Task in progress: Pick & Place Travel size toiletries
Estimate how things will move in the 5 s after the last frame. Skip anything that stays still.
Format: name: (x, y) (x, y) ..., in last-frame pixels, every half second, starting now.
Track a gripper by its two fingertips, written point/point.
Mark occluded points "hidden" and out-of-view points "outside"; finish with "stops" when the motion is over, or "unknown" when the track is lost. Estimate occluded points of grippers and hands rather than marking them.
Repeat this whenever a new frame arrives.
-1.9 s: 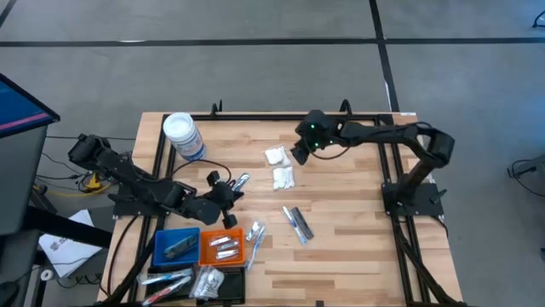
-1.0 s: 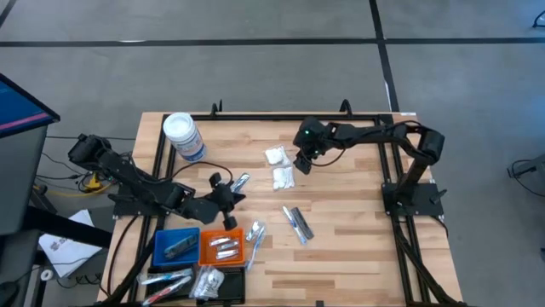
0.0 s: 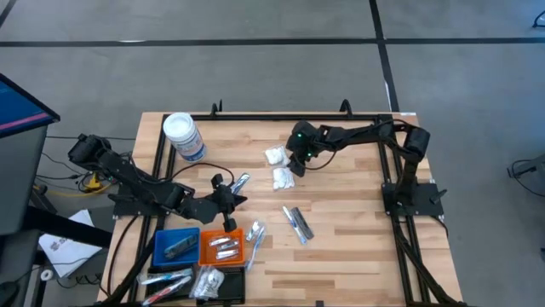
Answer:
clear bag of cotton balls: (284, 177) (284, 177) (284, 177) (283, 178) (277, 178) (272, 180) (268, 187) (263, 194) (264, 204) stops
robot's left gripper: (247, 198)/(247, 198) (247, 198)/(247, 198) (248, 198)/(248, 198) (248, 198)/(248, 198) (248, 199)/(248, 199) (245, 193)/(245, 193) (241, 186)/(246, 197) (241, 183)/(247, 193) (246, 194)/(249, 209) (249, 202)/(250, 218) (249, 201)/(251, 216)
robot's right gripper: (287, 167)/(289, 160) (287, 169)/(289, 164) (289, 170)/(290, 165) (291, 169)/(291, 168) (286, 167)/(286, 167) (281, 178)/(281, 178) (280, 182)/(280, 182) (274, 182)/(274, 182) (277, 199)/(277, 199) (274, 200)/(274, 200) (271, 198)/(271, 198)

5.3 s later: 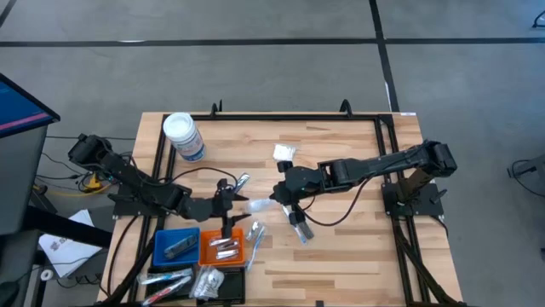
clear bag of cotton balls: (259, 206) (256, 218) (254, 231) (239, 259) (225, 282) (229, 287) (232, 287) (234, 286) (235, 284) stops
robot's left gripper: (249, 199)/(251, 214) (251, 210)/(251, 211) (247, 229)/(247, 229) (224, 268)/(224, 268) (219, 281)/(218, 281) (218, 288)/(218, 289) (218, 288)/(218, 289) (220, 286)/(220, 286) (221, 286)/(221, 286) stops
robot's right gripper: (270, 198)/(270, 198) (270, 198)/(270, 198) (266, 201)/(265, 198) (278, 231)/(278, 230) (269, 245)/(269, 245) (260, 271)/(260, 271) (251, 254)/(251, 254) (251, 254)/(251, 254) (252, 255)/(251, 255) (254, 261)/(250, 261) (254, 259)/(250, 260)

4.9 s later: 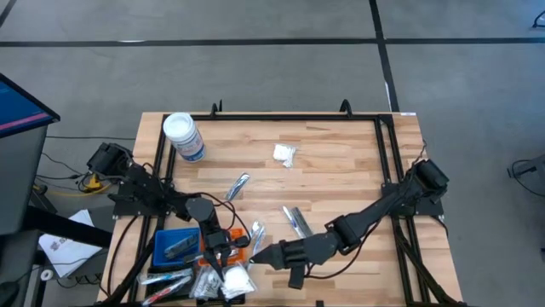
clear bag of cotton balls: (238, 281) (238, 281) (239, 280) (240, 279) (240, 279) (244, 273) (246, 271) (244, 270) (247, 267) (240, 269) (233, 271)
robot's left gripper: (224, 282)/(224, 283) (224, 282)/(224, 282) (227, 280)/(227, 280) (227, 280)/(227, 280) (228, 280)/(228, 280) (234, 273)/(234, 273) (234, 273)/(234, 273) (234, 267)/(230, 269) (216, 236)/(209, 241) (219, 226)/(214, 230) (232, 221)/(229, 226)
robot's right gripper: (252, 259)/(249, 260) (259, 267)/(256, 270) (253, 261)/(249, 263) (255, 263)/(249, 266) (257, 271)/(252, 275) (256, 269)/(251, 273) (254, 266)/(253, 266) (254, 264)/(254, 264) (251, 260)/(251, 260) (238, 257)/(238, 257) (227, 271)/(227, 271)

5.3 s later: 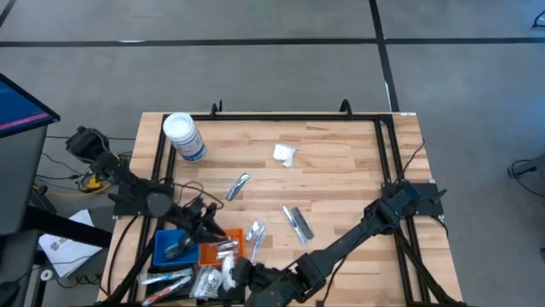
robot's left gripper: (226, 235)/(223, 240) (223, 259)/(219, 266) (227, 280)/(222, 287) (242, 273)/(238, 279) (244, 271)/(239, 278) (246, 271)/(241, 277) (247, 269)/(242, 275) (248, 265)/(243, 271) (248, 264)/(243, 270) (244, 270)/(243, 270) (241, 274)/(241, 274)
robot's right gripper: (230, 270)/(230, 270) (232, 285)/(232, 285) (242, 283)/(242, 283) (243, 277)/(243, 277) (245, 279)/(245, 279) (245, 274)/(245, 274) (248, 282)/(248, 282) (245, 274)/(245, 274) (242, 274)/(242, 274) (242, 275)/(242, 275) (244, 289)/(240, 289)

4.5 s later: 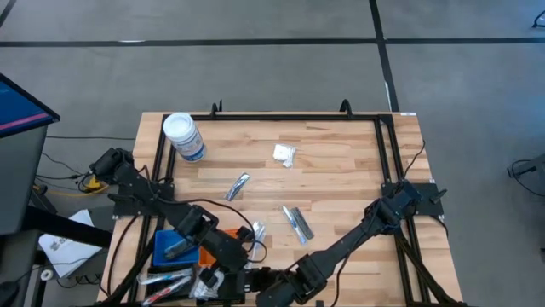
robot's left gripper: (244, 270)/(243, 270) (241, 274)/(241, 274) (229, 281)/(229, 281) (221, 285)/(221, 285) (217, 289)/(217, 289) (216, 281)/(216, 281) (215, 283)/(215, 283) (218, 282)/(218, 282) (221, 280)/(219, 282) stops
robot's right gripper: (242, 275)/(242, 275) (244, 289)/(240, 289) (249, 291)/(242, 290) (250, 291)/(243, 289) (248, 288)/(242, 286) (246, 287)/(240, 284) stops

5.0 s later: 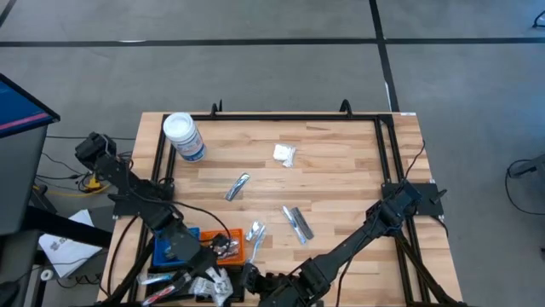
clear bag of cotton balls: (222, 287) (222, 287) (221, 287) (221, 289) (220, 290) (218, 291) (216, 290) (213, 289) stops
robot's left gripper: (220, 277)/(215, 282) outside outside outside (214, 291)/(214, 291) (226, 290)/(226, 290) (220, 293)/(220, 293) (217, 291)/(217, 291) (224, 278)/(224, 278) (227, 274)/(227, 274) (225, 272)/(225, 272)
robot's right gripper: (246, 285)/(241, 282) (254, 274)/(253, 274) (249, 282)/(249, 282) stops

